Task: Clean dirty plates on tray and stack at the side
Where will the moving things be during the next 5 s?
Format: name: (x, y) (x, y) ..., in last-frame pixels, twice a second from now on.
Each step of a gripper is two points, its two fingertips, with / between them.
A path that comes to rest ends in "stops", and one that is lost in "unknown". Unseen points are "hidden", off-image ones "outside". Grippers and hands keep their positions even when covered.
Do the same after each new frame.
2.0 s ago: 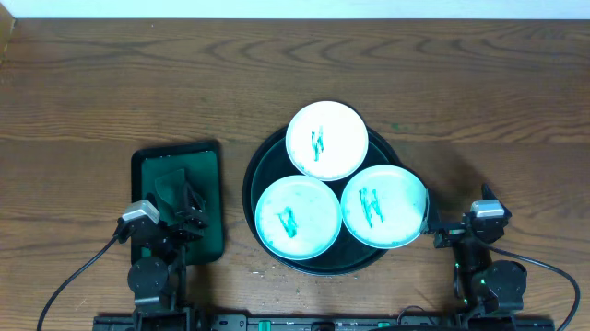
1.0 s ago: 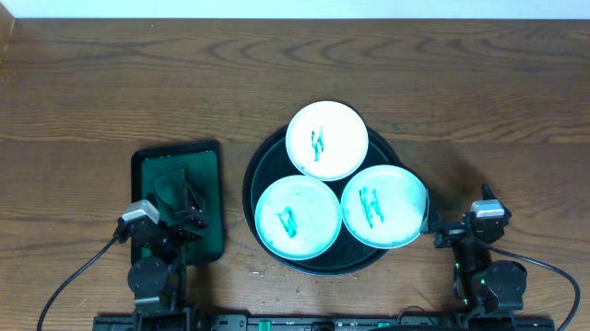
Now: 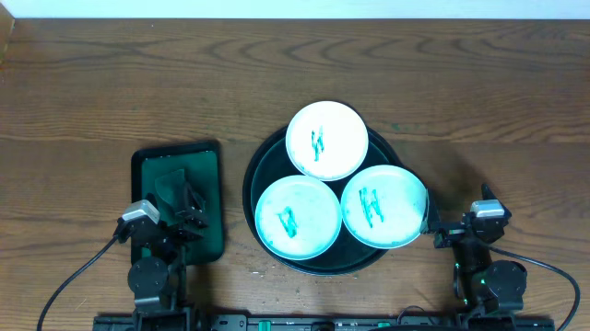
green sponge: (174, 190) (174, 190) (174, 190) (174, 190) (176, 192) (181, 198) (185, 203) stops
robot's left gripper: (152, 196)/(185, 185) (152, 196)/(185, 185) (152, 196)/(185, 185) (152, 196)/(185, 185) (159, 196)/(194, 187) (168, 187)/(204, 181) (168, 204)/(203, 195) (169, 211)/(204, 190) stops
robot's right gripper: (428, 190)/(480, 185) (429, 190)/(480, 185) (428, 190)/(480, 185) (429, 190)/(480, 185) (429, 190)/(480, 185) (429, 190)/(480, 185) (428, 190)/(480, 185) (429, 190)/(480, 185) (432, 185)/(485, 180) (413, 193)/(462, 177) (387, 163)/(424, 147)

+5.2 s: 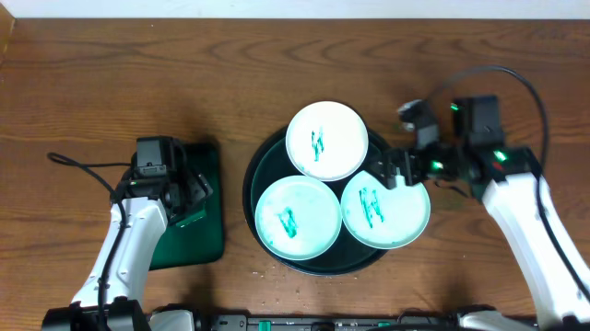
robot's left gripper: (170, 205)/(201, 186) (164, 199)/(189, 185) (157, 209)/(188, 192) (167, 196)/(179, 189) (160, 198)/(189, 180) (167, 194)/(184, 184) (160, 192)/(187, 176) (171, 193)/(184, 185) (176, 189)/(178, 188) stops
robot's right gripper: (363, 165)/(395, 152) (339, 177)/(368, 162) (340, 182)/(369, 169) (340, 182)/(369, 169) (341, 182)/(369, 169) (340, 182)/(369, 169) (340, 181)/(369, 167) (340, 181)/(369, 168) (341, 184)/(370, 171) stops

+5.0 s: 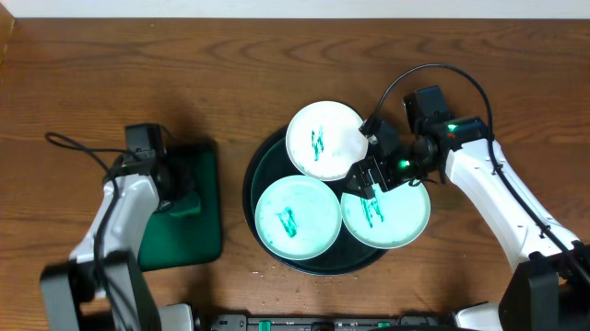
green sponge: (182, 196) (178, 185) (178, 185) (178, 185) (182, 184) (208, 185) (263, 196) (292, 208) (287, 208) (279, 204) (276, 194)
mint green plate: (298, 217) (298, 217) (298, 217) (298, 217) (295, 216) (291, 214) (293, 215) (296, 215) (294, 214) (291, 208) (289, 199)
white plate: (326, 141) (326, 141) (326, 141) (326, 141) (326, 141) (326, 141) (327, 141) (330, 141) (333, 141) (341, 144) (352, 147)
mint green plate: (384, 207) (384, 207) (384, 207) (384, 207) (384, 207) (384, 207) (384, 207) (383, 209) (383, 213) (378, 221) (371, 230)
robot's left gripper: (176, 187)/(178, 186) (168, 181)/(170, 180) (168, 181)/(170, 180) (168, 181)/(170, 180) (168, 181)/(170, 180) (205, 178)/(207, 177) (272, 191)/(274, 191) (295, 206)/(297, 206) (304, 227)/(305, 227) (280, 214)/(282, 214) (259, 196)/(261, 195)
robot's right gripper: (342, 187)/(371, 175) (339, 176)/(368, 163) (323, 193)/(340, 183) (320, 191)/(337, 185) (325, 197)/(325, 197) stops

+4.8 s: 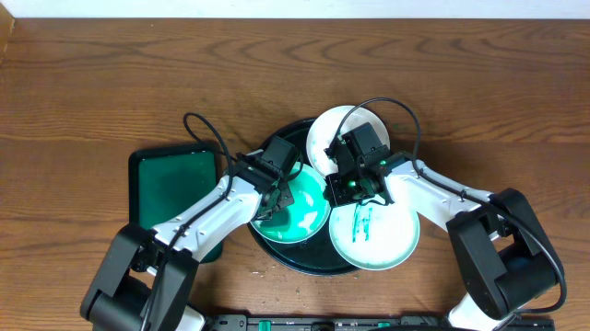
green sponge: (274, 200) (278, 184) (286, 198) (282, 202) (264, 190) (255, 178) (207, 174) (191, 189) (191, 196) stops
mint green plate: (289, 202) (289, 194) (290, 204) (290, 208) (289, 206) (289, 206) (289, 206) (289, 206) (293, 198) (298, 185) (304, 172)
white plate: (348, 145) (358, 150) (356, 149) (357, 150) stops
robot's left gripper: (267, 201)/(268, 200) (276, 178)/(278, 178) (301, 192)/(303, 192) (276, 197)/(277, 197) (263, 184)/(265, 184) (265, 165)/(267, 165) (189, 163)/(191, 162) (173, 186)/(194, 177) (161, 183)/(193, 168) (152, 170)/(187, 149) (156, 171)/(191, 150)
robot's right gripper: (327, 195)/(327, 195) (327, 194)/(327, 194) (327, 194)/(327, 194) (327, 195)/(327, 195) (327, 195)/(327, 195) (328, 196)/(328, 196) (328, 196)/(328, 196) (328, 196)/(328, 196) (328, 196)/(328, 196) (325, 178)/(325, 178) (334, 151)/(334, 151)

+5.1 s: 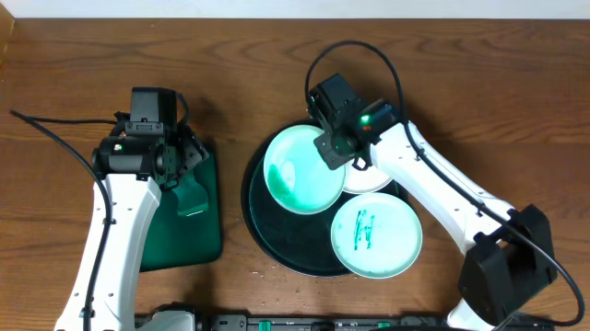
mint green plate: (305, 169) (314, 161) (319, 151) (316, 138) (313, 136) (308, 143) (306, 154) (311, 154) (317, 154) (321, 152) (341, 150)
robot's left gripper: (156, 171)/(191, 150) (163, 175)/(197, 156) (164, 175)/(198, 157) stops
robot's right gripper: (337, 145)/(337, 145) (340, 131)/(340, 131) (326, 119)/(326, 119) (312, 112)/(312, 112) (307, 116)/(307, 116) (301, 124)/(301, 124) (321, 129)/(321, 129) (322, 134)/(322, 134) (325, 138)/(325, 138) (329, 135)/(329, 135) (351, 133)/(351, 133)

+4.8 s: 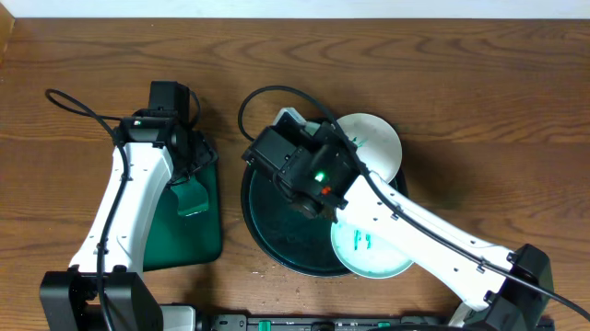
mint green plate: (324, 151) (367, 148) (359, 154) stops
robot's right gripper: (333, 139)/(333, 139) (377, 123)/(377, 123) (390, 117)/(409, 118) (378, 129)/(387, 128) (361, 141)/(379, 138) (314, 169)/(324, 164) (313, 168)/(325, 162) (312, 169)/(321, 165) (314, 168)/(323, 163) (315, 167)/(320, 164) (317, 171)/(322, 169)

